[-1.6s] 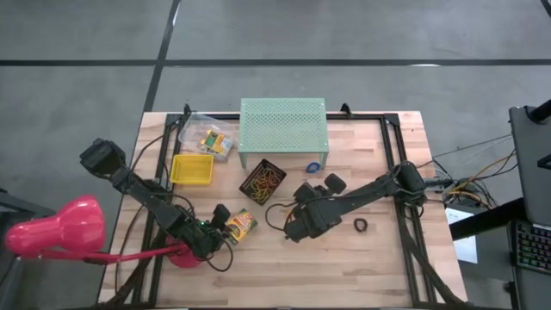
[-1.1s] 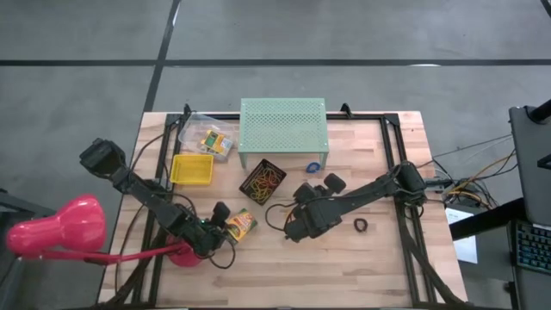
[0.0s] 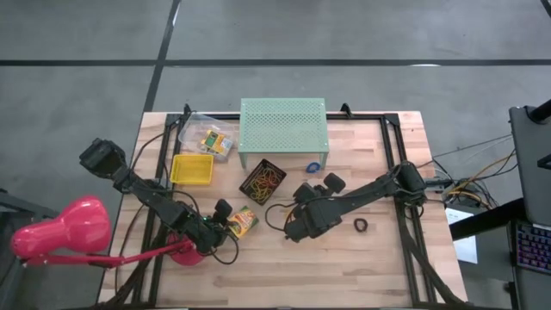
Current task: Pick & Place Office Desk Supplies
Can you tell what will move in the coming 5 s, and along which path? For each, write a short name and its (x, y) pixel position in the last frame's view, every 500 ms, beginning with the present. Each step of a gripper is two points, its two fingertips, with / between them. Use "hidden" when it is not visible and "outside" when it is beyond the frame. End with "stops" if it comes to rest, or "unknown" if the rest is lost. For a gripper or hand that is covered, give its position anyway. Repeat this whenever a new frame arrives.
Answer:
yellow-green crayon box: (240, 223) (241, 222) (241, 221) (241, 214) (245, 214) (241, 202) (222, 167) (204, 131) (200, 130) (200, 137) (201, 141)
robot's left gripper: (232, 224)/(229, 229) (230, 226)/(230, 226) (232, 227)/(232, 227) (230, 217)/(230, 217) (237, 219)/(237, 219) (243, 221)/(243, 221) (220, 168)/(220, 168) (200, 134)/(200, 134) (205, 131)/(205, 131) (206, 136)/(206, 136) (206, 142)/(206, 142)

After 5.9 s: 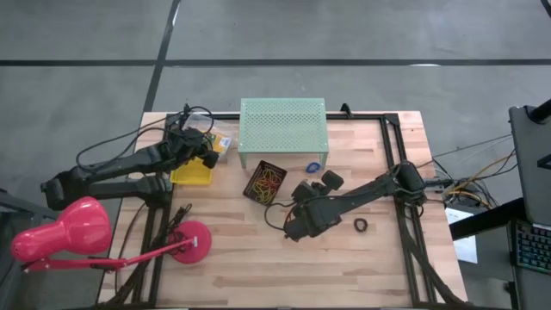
robot's left gripper: (204, 140)/(208, 143) (204, 140)/(208, 143) (204, 140)/(208, 143) (222, 154)/(225, 158) (237, 161)/(238, 165) (242, 179)/(242, 183) (253, 182)/(253, 186) (237, 165)/(238, 170) (223, 175)/(224, 180) (217, 167)/(219, 172) (218, 169)/(218, 174)
robot's right gripper: (314, 182)/(314, 182) (314, 182)/(314, 182) (314, 183)/(314, 183) (315, 182)/(315, 182) (318, 181)/(318, 181) (338, 184)/(338, 184) (348, 180)/(348, 180) (346, 181)/(346, 181) (340, 184)/(340, 184) (336, 177)/(336, 177) (331, 183)/(331, 183)

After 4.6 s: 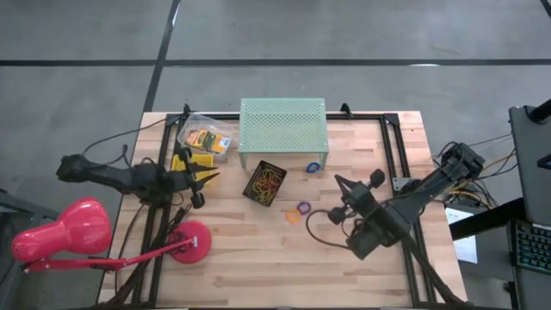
robot's left gripper: (219, 169)/(220, 173) (218, 170)/(219, 175) (218, 173)/(219, 177) (215, 171)/(216, 175) (206, 166)/(207, 171) (209, 167)/(210, 172) (208, 168)/(209, 172) (210, 169)/(210, 174) (210, 169)/(210, 174) (212, 174)/(213, 178) (213, 174)/(213, 179)
robot's right gripper: (336, 176)/(336, 176) (330, 184)/(330, 184) (329, 182)/(329, 182) (329, 182)/(329, 182) (329, 182)/(329, 182) (329, 178)/(329, 178) (329, 178)/(329, 178) (329, 178)/(329, 178) (329, 178)/(329, 178) (329, 178)/(329, 178) (327, 187)/(327, 187)

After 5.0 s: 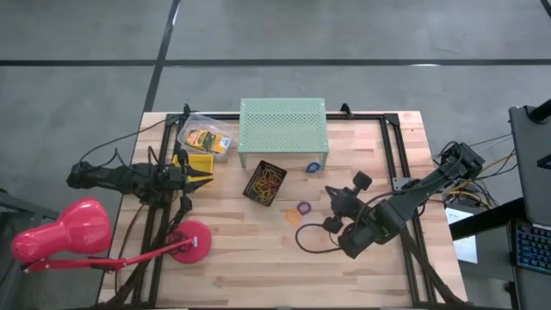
robot's right gripper: (327, 187)/(327, 187) (323, 198)/(323, 198) (298, 228)/(298, 228) (300, 221)/(300, 221) (295, 222)/(295, 222) (291, 221)/(291, 220) (290, 228)/(289, 220) (287, 226)/(287, 217) (290, 225)/(291, 216) (290, 221)/(290, 220) (287, 219)/(287, 218)

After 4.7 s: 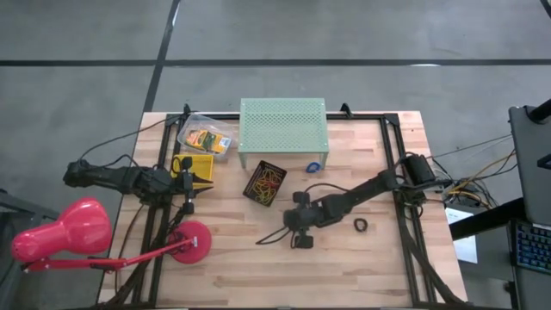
orange hair tie: hidden hidden (263, 217) hidden hidden hidden hidden (220, 209) stops
robot's right gripper: (289, 220)/(289, 220) (279, 221)/(279, 220) (247, 213)/(247, 212) (226, 203)/(226, 202) (221, 204)/(222, 203) (224, 211)/(225, 210) (223, 212)/(224, 207) (221, 212)/(221, 205) (235, 204)/(235, 195) (277, 195)/(276, 188) (294, 194)/(294, 187)

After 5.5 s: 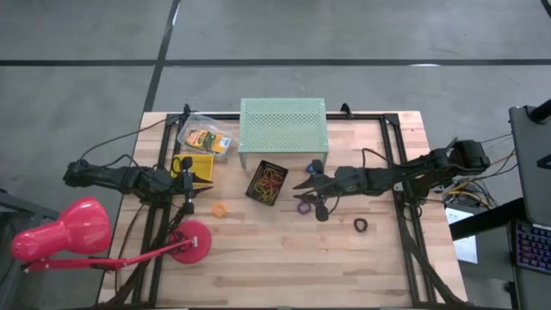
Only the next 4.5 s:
robot's left gripper: (213, 183)/(213, 187) (213, 182)/(213, 187) (213, 181)/(214, 186) (213, 196)/(212, 199) (224, 191)/(224, 192) (232, 191)/(233, 191) (222, 198)/(224, 198) (223, 207)/(231, 206) (222, 211)/(229, 210) (225, 211)/(226, 211)

